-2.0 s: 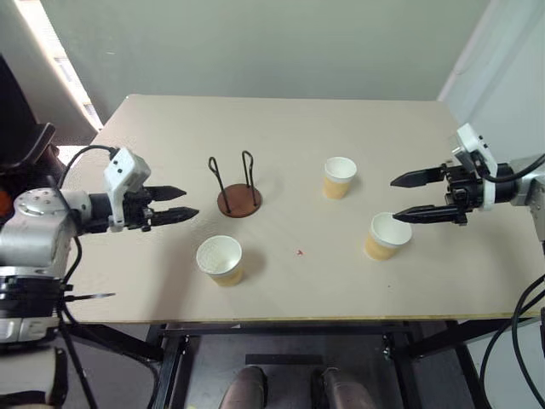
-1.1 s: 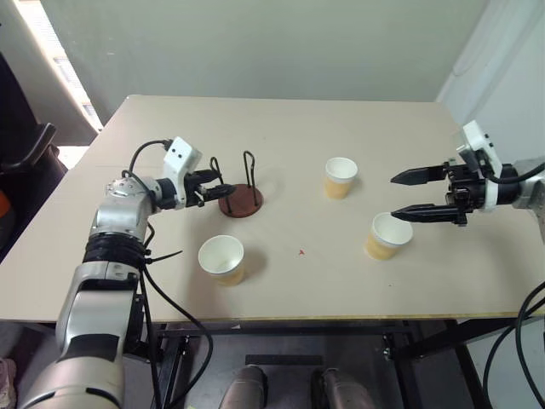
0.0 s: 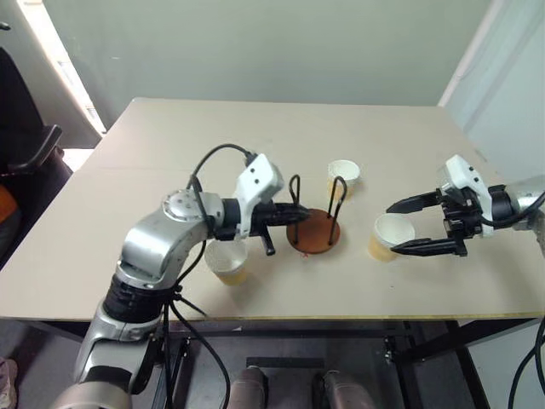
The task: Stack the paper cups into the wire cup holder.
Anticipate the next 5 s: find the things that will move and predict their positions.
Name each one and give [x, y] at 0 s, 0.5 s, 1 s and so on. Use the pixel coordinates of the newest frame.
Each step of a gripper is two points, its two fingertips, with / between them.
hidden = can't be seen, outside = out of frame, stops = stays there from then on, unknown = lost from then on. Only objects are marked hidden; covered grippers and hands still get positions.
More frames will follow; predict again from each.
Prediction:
wire cup holder with round wooden base: [314, 219] [307, 246] [307, 246] [307, 246] [307, 246] [307, 246] [301, 248] stops
tan and white paper cup: [392, 238] [392, 238] [392, 238] [392, 238] [391, 240] [383, 204] [322, 193] [310, 214] [303, 241] stops
tan and white paper cup: [227, 260] [227, 260] [227, 260] [223, 265] [223, 265] [219, 266] [214, 268] stops
left gripper: [307, 210]/[310, 214] [304, 241]/[307, 244] [294, 232]/[305, 257] [263, 215]/[271, 243] [242, 210]/[248, 243] [229, 211]/[236, 242] [231, 214]/[238, 245] [228, 214]/[236, 245] [224, 163]/[240, 188] [245, 170]/[261, 193] [241, 173]/[257, 195]
right gripper: [386, 210]/[390, 249] [380, 221]/[387, 260] [380, 219]/[385, 257] [402, 225]/[405, 262] [385, 239]/[387, 267] [393, 207]/[383, 216] [335, 193]/[324, 208] [321, 204]/[319, 223] [332, 137]/[329, 172] [334, 156]/[327, 185] [333, 174]/[328, 188]

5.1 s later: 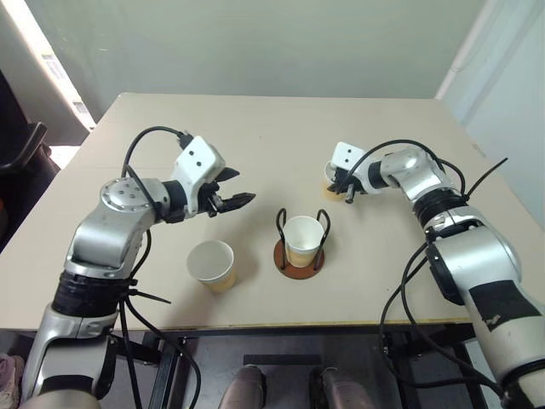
tan and white paper cup: [338, 179] [335, 131] [313, 197] [305, 209] [303, 218] [298, 236] [298, 236] [301, 236] [305, 236] [309, 238] [313, 239]
tan and white paper cup: [210, 268] [210, 268] [208, 266] [208, 266] [208, 266] [208, 266] [206, 266] [209, 252] [229, 221] [279, 197] [300, 206]
left gripper: [239, 173]/[255, 195] [227, 176]/[241, 200] [216, 199]/[224, 229] [214, 210]/[221, 240] [210, 210]/[218, 239] [197, 210]/[205, 238] [199, 231]/[199, 258] [211, 225]/[211, 242] [232, 196]/[235, 201] [289, 170]/[290, 177] [314, 181]/[313, 189]
right gripper: [333, 177]/[328, 188] [341, 130]/[331, 142] [326, 194]/[318, 210] [313, 209]/[308, 223] [308, 209]/[308, 229] [300, 188]/[315, 236] [298, 193]/[307, 242] [320, 190]/[327, 239] [345, 190]/[351, 239] [359, 192]/[364, 241] [363, 194]/[364, 244]

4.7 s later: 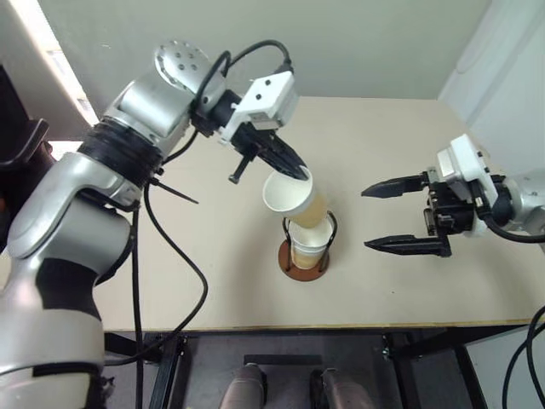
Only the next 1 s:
tan and white paper cup: [295, 198] [304, 212] [313, 226]
left gripper: [307, 172]/[307, 179] [318, 187]/[316, 195] [327, 183]/[313, 205]

